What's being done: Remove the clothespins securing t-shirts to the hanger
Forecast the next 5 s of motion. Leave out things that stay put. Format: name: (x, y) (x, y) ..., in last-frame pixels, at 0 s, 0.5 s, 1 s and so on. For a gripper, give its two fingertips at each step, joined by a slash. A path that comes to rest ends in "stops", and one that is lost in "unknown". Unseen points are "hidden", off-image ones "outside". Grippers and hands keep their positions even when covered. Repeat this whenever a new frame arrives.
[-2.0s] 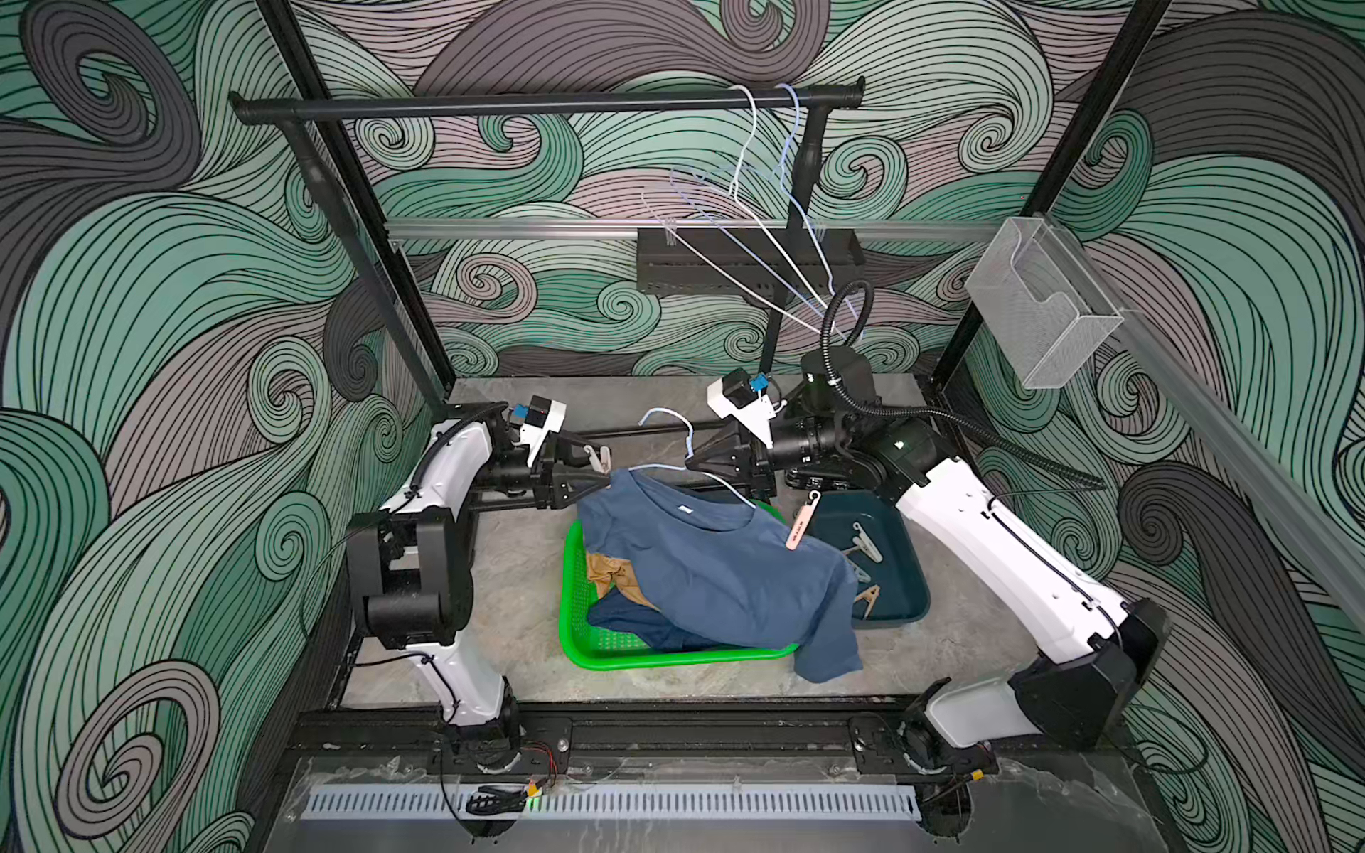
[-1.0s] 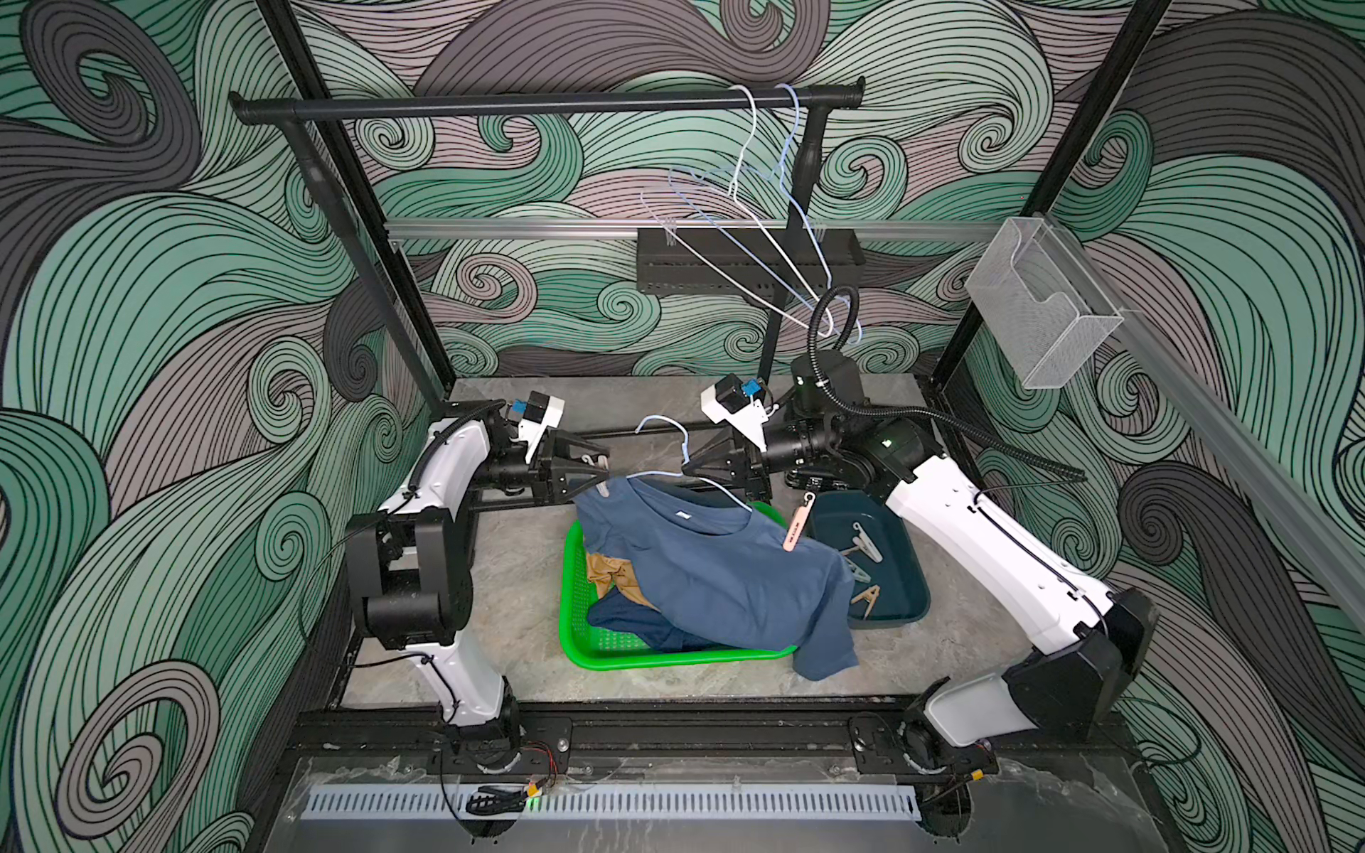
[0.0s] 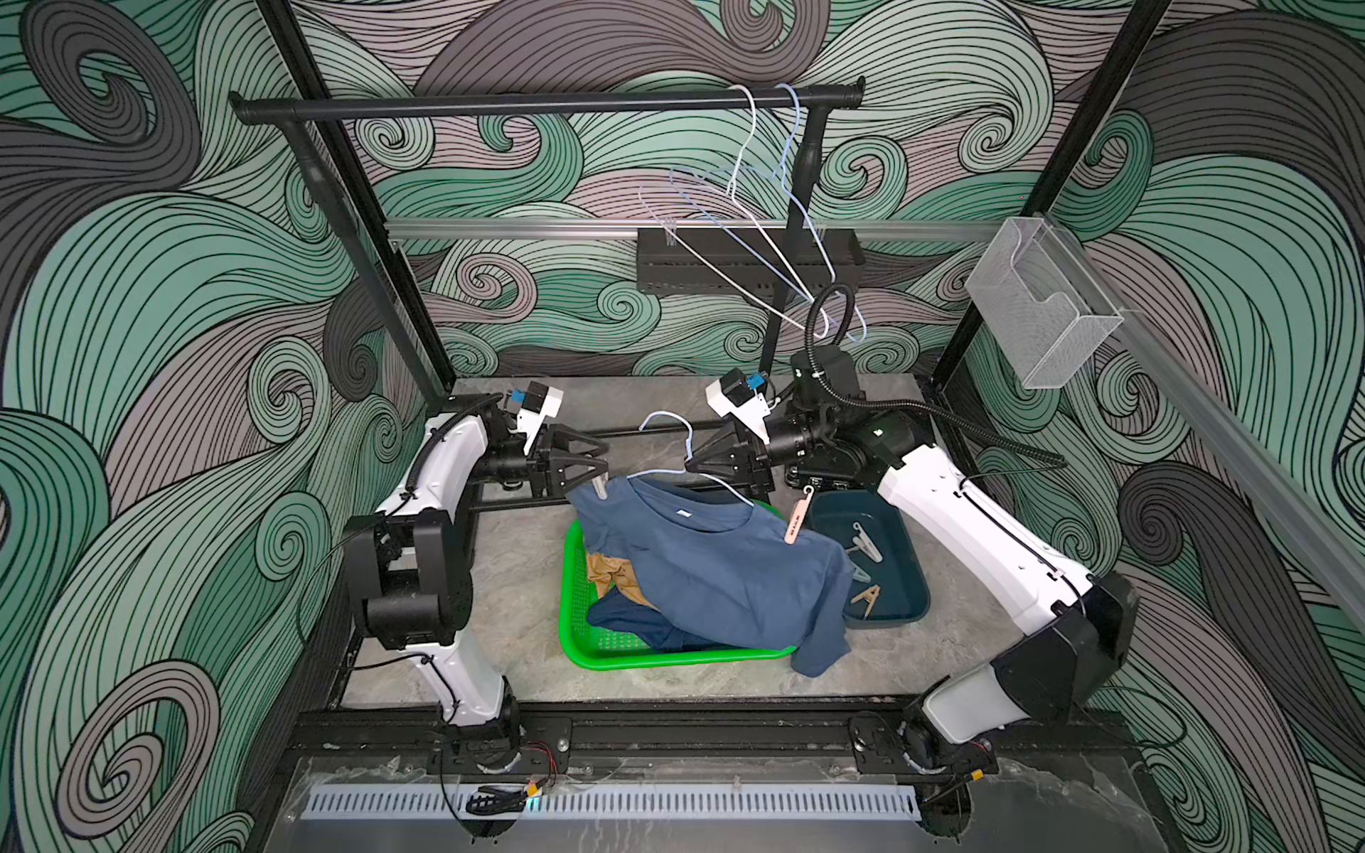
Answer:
white wire hanger: (689, 490) (692, 485) (696, 478) (698, 469) (702, 466) (705, 463) (706, 463) (706, 463) (696, 480) (691, 497) (687, 513)
beige clothespin: (599, 484) (599, 479) (599, 474) (600, 466) (603, 461) (605, 455) (607, 454) (608, 453) (608, 450) (607, 444) (606, 437)
pink clothespin: (798, 516) (800, 511) (802, 503) (803, 495) (806, 494) (810, 493) (811, 493) (809, 494) (801, 510) (790, 524) (777, 537)
robot's left gripper: (608, 447)/(607, 465) (608, 447)/(607, 462) (611, 443)/(609, 458) (619, 438)/(616, 450) stops
robot's right gripper: (687, 465)/(687, 463) (692, 458)/(692, 456) (693, 454)/(692, 453) (697, 442)/(696, 441) (707, 438)/(707, 436) (708, 438)/(707, 436) (708, 438)/(707, 436) (707, 436)/(707, 434) (697, 454)/(697, 452) (682, 474)/(682, 472) (674, 502)/(684, 484)

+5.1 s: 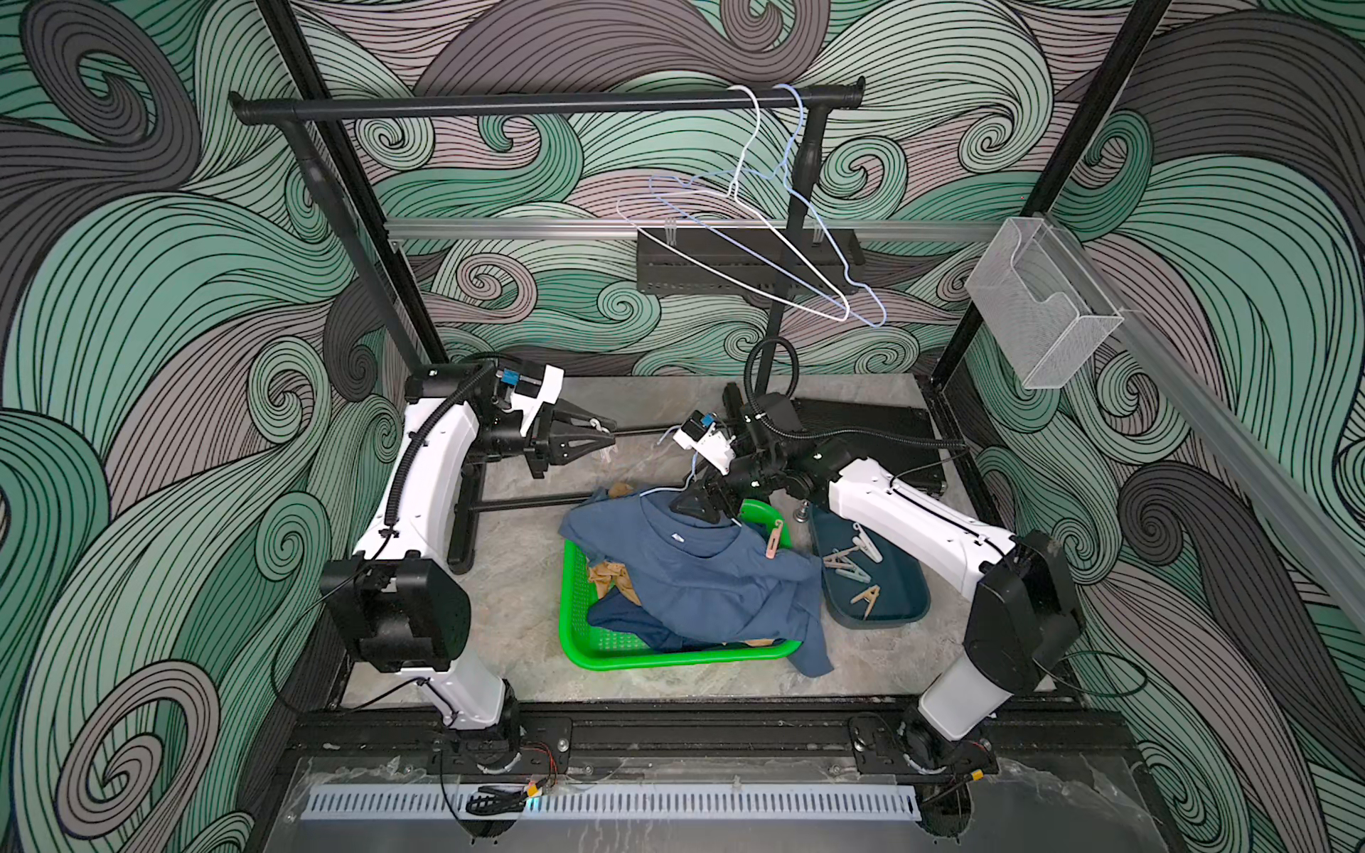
beige clothespin: (606, 435) (606, 409) (607, 396) (614, 419) (661, 429) (761, 480) (816, 518) (832, 542) (848, 567) (850, 588) (849, 597)
robot's left gripper: (615, 427)/(615, 436) (610, 383)/(610, 396) (618, 381)/(617, 394) (625, 421)/(626, 429) (650, 396)/(654, 403) (775, 481)/(778, 489) (859, 494)/(863, 501) (872, 530)/(876, 536) (863, 547)/(870, 560) (860, 545)/(872, 566) (860, 488)/(879, 516)
robot's right gripper: (671, 507)/(684, 483) (679, 497)/(700, 456) (689, 488)/(713, 442) (699, 491)/(724, 443) (736, 474)/(770, 430) (827, 472)/(883, 439) (909, 459)/(989, 451) (951, 446)/(1041, 452) (951, 445)/(1040, 451) (945, 446)/(1033, 451) (934, 448)/(1015, 457)

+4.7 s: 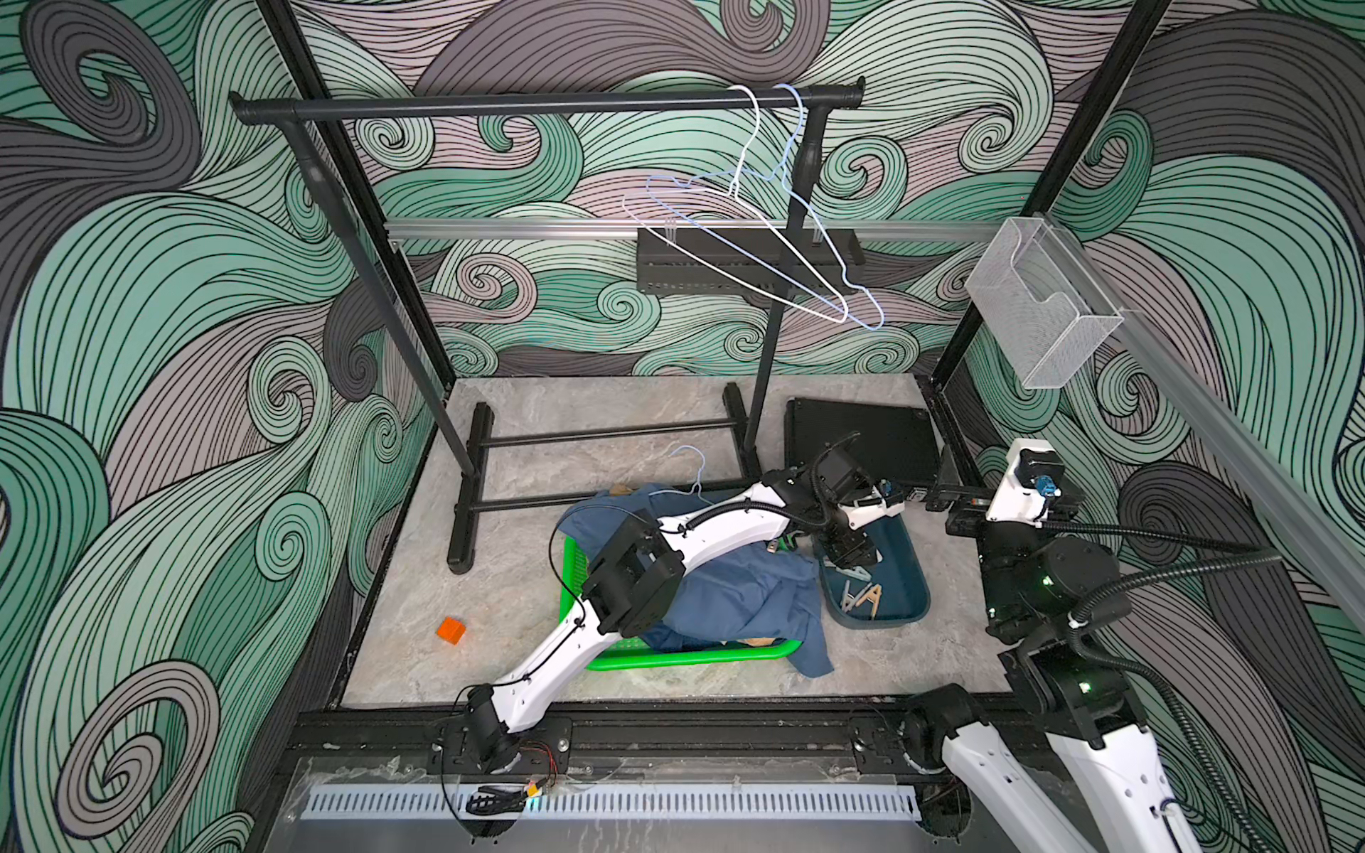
blue t-shirt: (702, 576) (702, 576) (702, 576) (702, 576) (702, 576) (702, 576) (702, 575) (699, 561) (690, 531) (675, 511) (678, 540)
white wire hanger: (685, 512) (685, 512) (685, 512) (685, 512) (685, 512) (685, 512) (685, 510) (683, 488) (674, 443) (654, 417) (644, 454)
pink clothespin: (774, 544) (774, 544) (774, 544) (774, 544) (774, 544) (774, 544) (774, 545) (774, 517) (773, 449) (764, 413) (759, 467)
robot's left gripper: (860, 536)/(875, 561) (819, 464)/(844, 497) (672, 471)/(703, 493) (675, 478)/(697, 488) (689, 476)/(707, 485) (692, 484)/(707, 491) (700, 487)/(703, 488) (696, 469)/(698, 470) (671, 409)/(672, 410) (645, 376)/(645, 376) (640, 425)/(640, 427)
robot's right gripper: (944, 447)/(1031, 454) (916, 457)/(992, 465) (893, 471)/(962, 478) (884, 472)/(951, 477) (879, 473)/(945, 476) (877, 473)/(943, 476) (875, 474)/(941, 476) (835, 497)/(890, 488) (838, 504)/(890, 491) (842, 494)/(895, 475) (822, 509)/(858, 475)

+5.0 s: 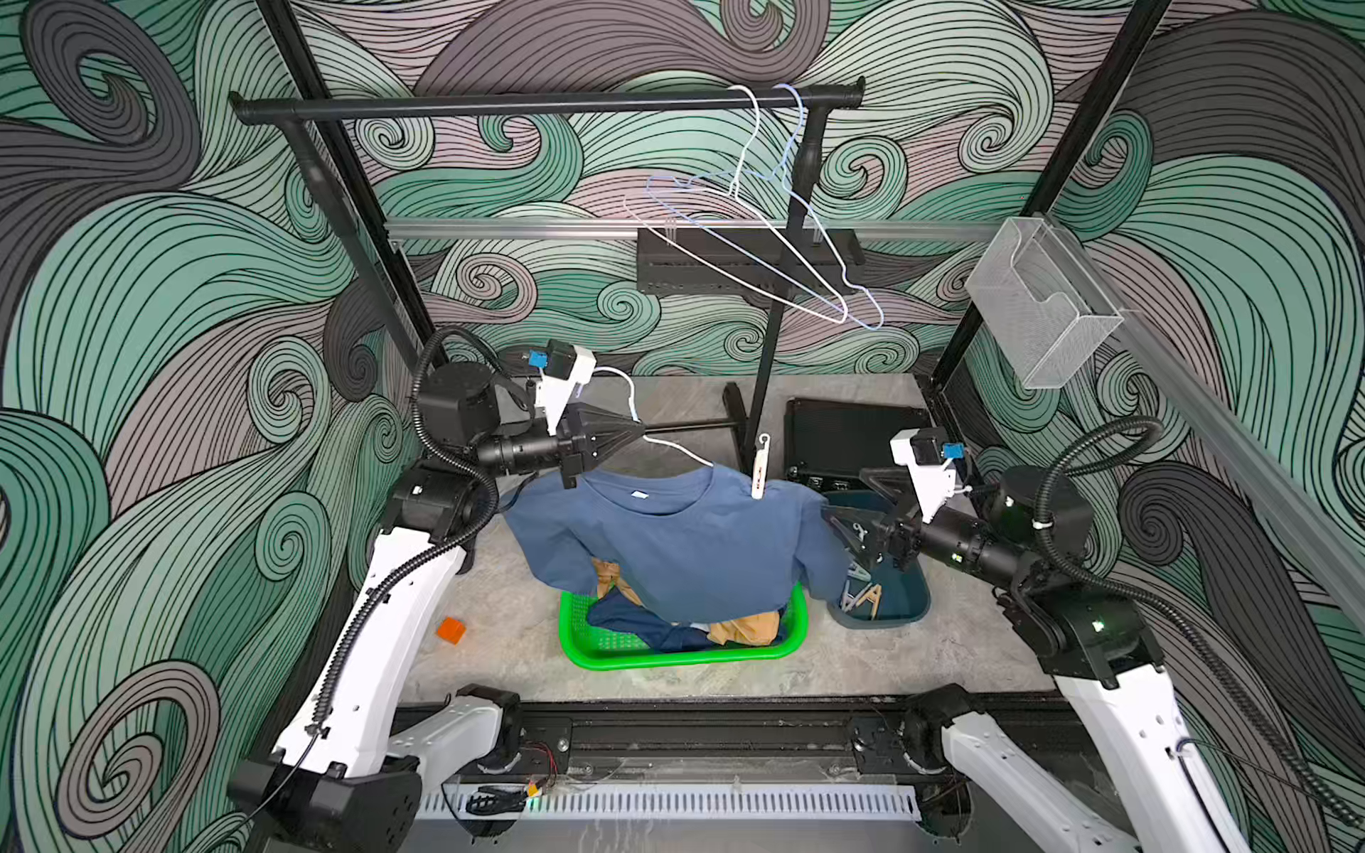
robot's right gripper: (822, 509)/(858, 475) (788, 491)/(815, 471) (756, 457)/(787, 446) (735, 459)/(759, 446) (739, 454)/(754, 444) (743, 452)/(750, 447) (755, 435)/(760, 432) (753, 442)/(769, 431) (753, 470)/(775, 444) (741, 475)/(755, 455) (744, 468)/(751, 455)

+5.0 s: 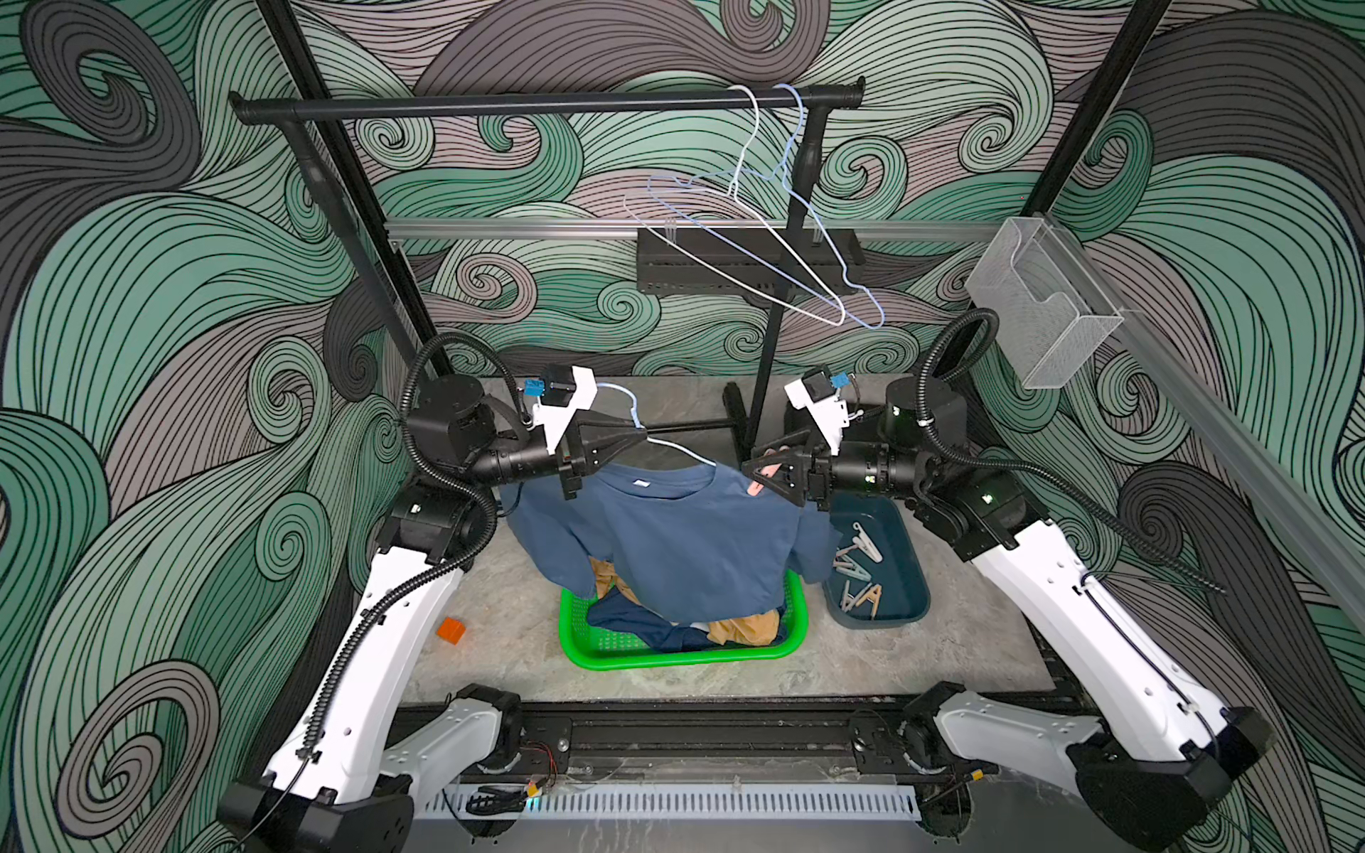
blue t-shirt: (672, 537) (672, 537) (672, 537) (672, 537) (672, 537) (672, 538) (673, 540) (674, 542) (672, 536) (670, 516) (673, 510)
white wire hanger: (644, 454) (644, 454) (644, 454) (644, 454) (646, 453) (646, 453) (646, 455) (646, 456) (646, 453) (646, 426) (645, 416)
pink clothespin: (766, 476) (772, 470) (778, 465) (813, 458) (846, 510) (858, 534) stops
robot's left gripper: (643, 428)/(644, 432) (644, 429)/(645, 433) (644, 429)/(645, 434) (643, 431)/(645, 435) (645, 428)/(646, 432) (645, 428)/(646, 432) (645, 432)/(647, 436) (645, 432)/(647, 436) (645, 429)/(646, 433) (645, 396)/(646, 400) (645, 394)/(646, 397)
robot's right gripper: (744, 469)/(752, 455) (746, 461)/(750, 454) (752, 455)/(757, 448) (808, 429)/(816, 423) (849, 490)/(861, 488) (851, 518)/(871, 519) (841, 532)/(861, 535) (834, 527)/(867, 532) (840, 485)/(881, 485) (820, 504)/(855, 482) (803, 492)/(826, 479)

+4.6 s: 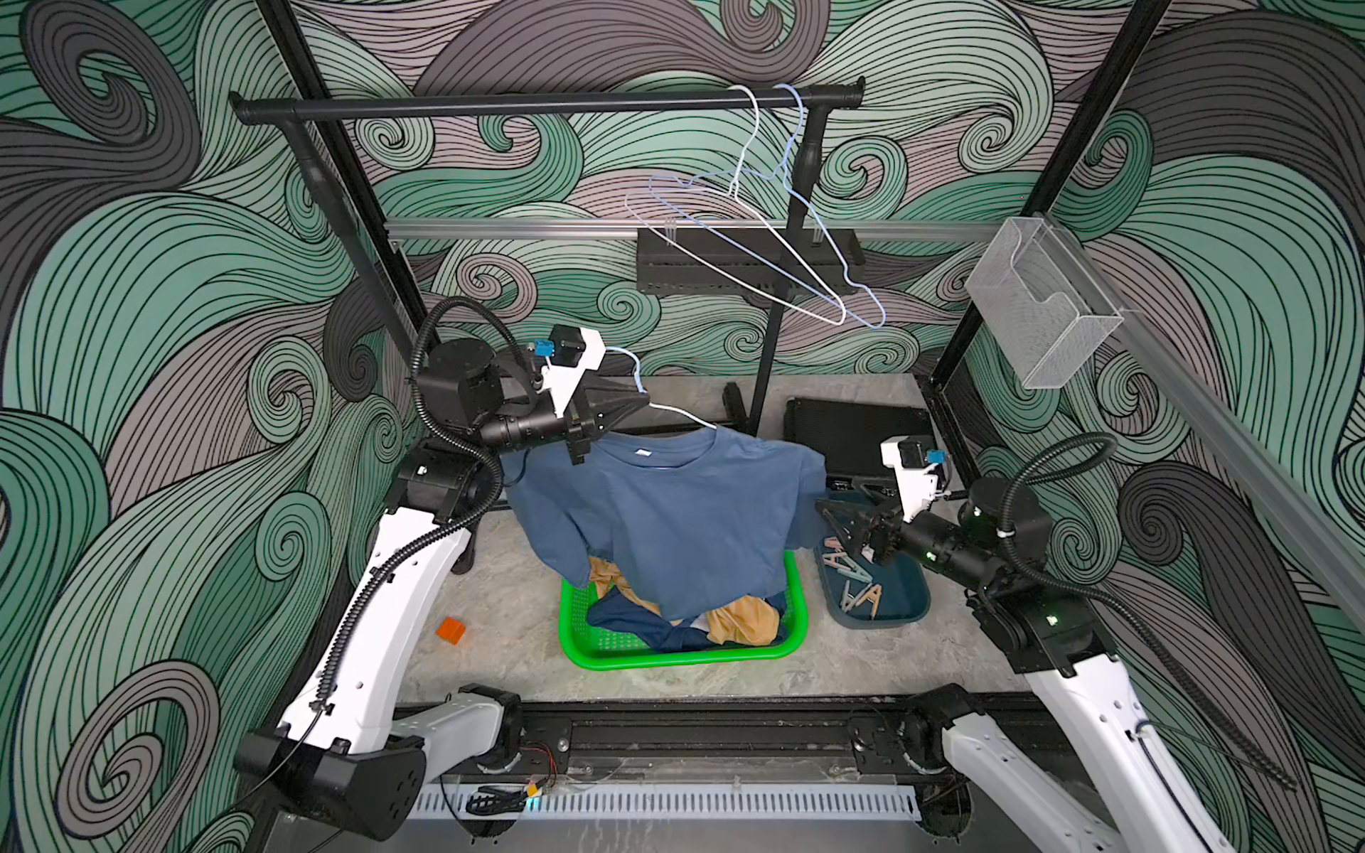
blue t-shirt: (670, 512) (673, 509) (677, 506) (676, 499) (672, 488) (672, 484) (651, 495) (648, 508) (649, 520) (655, 532) (663, 546)
white wire hanger: (646, 420) (644, 415) (643, 409) (643, 400) (644, 388) (663, 388) (663, 390) (669, 409) (673, 425) (674, 445) (674, 467)
robot's left gripper: (645, 394)/(646, 397) (645, 394)/(646, 397) (640, 387)/(641, 390) (622, 375)/(624, 377) (615, 360)/(617, 363) (635, 354)/(637, 357) (639, 358)/(641, 361) (642, 374)/(644, 376) (647, 393)/(649, 395) (666, 413)/(668, 416) (676, 438)/(677, 441)
robot's right gripper: (815, 503)/(850, 482) (807, 487)/(821, 479) (836, 477)/(837, 476) (861, 484)/(863, 484) (853, 481)/(855, 481) (808, 454)/(809, 453) (765, 505)/(766, 504) (746, 537)/(750, 536) (765, 549)/(800, 538) (811, 511)/(855, 477) (745, 490)/(776, 448)

